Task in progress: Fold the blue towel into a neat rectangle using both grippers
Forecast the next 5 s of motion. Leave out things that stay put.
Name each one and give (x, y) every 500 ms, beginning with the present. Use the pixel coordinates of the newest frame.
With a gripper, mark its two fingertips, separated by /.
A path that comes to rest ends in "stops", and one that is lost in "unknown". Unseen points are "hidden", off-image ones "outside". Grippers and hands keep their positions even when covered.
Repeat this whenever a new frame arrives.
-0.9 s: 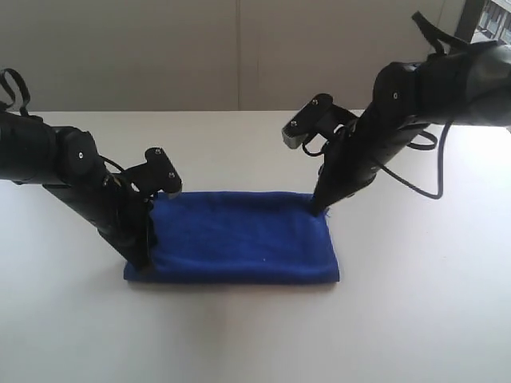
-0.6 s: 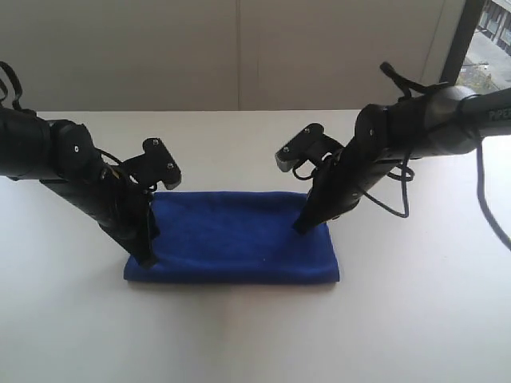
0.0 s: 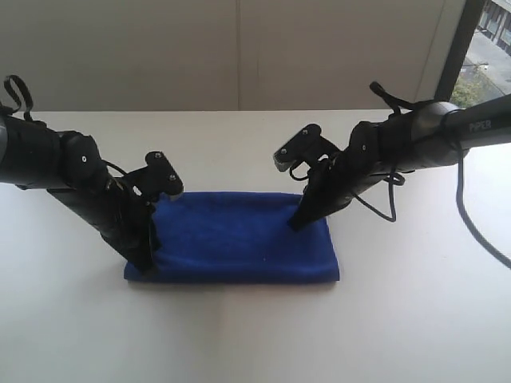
robot's left gripper: (165, 229)/(166, 231) (119, 121)/(121, 123) outside outside outside outside outside outside outside outside outside
robot's right gripper: (308, 208)/(308, 208) (352, 96)/(352, 96) (506, 105)/(507, 105) (504, 250)/(504, 250) (484, 309)/(484, 309) stops

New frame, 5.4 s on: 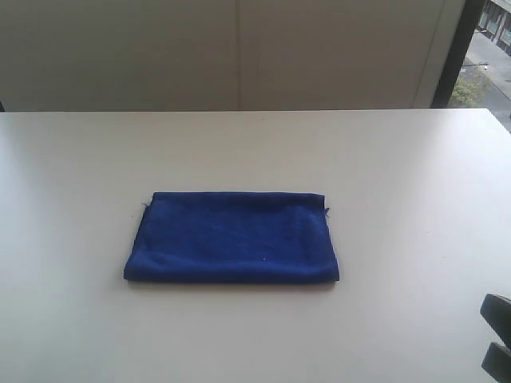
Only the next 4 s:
robot's right gripper: (484, 307)/(484, 307) outside outside outside outside outside outside stops

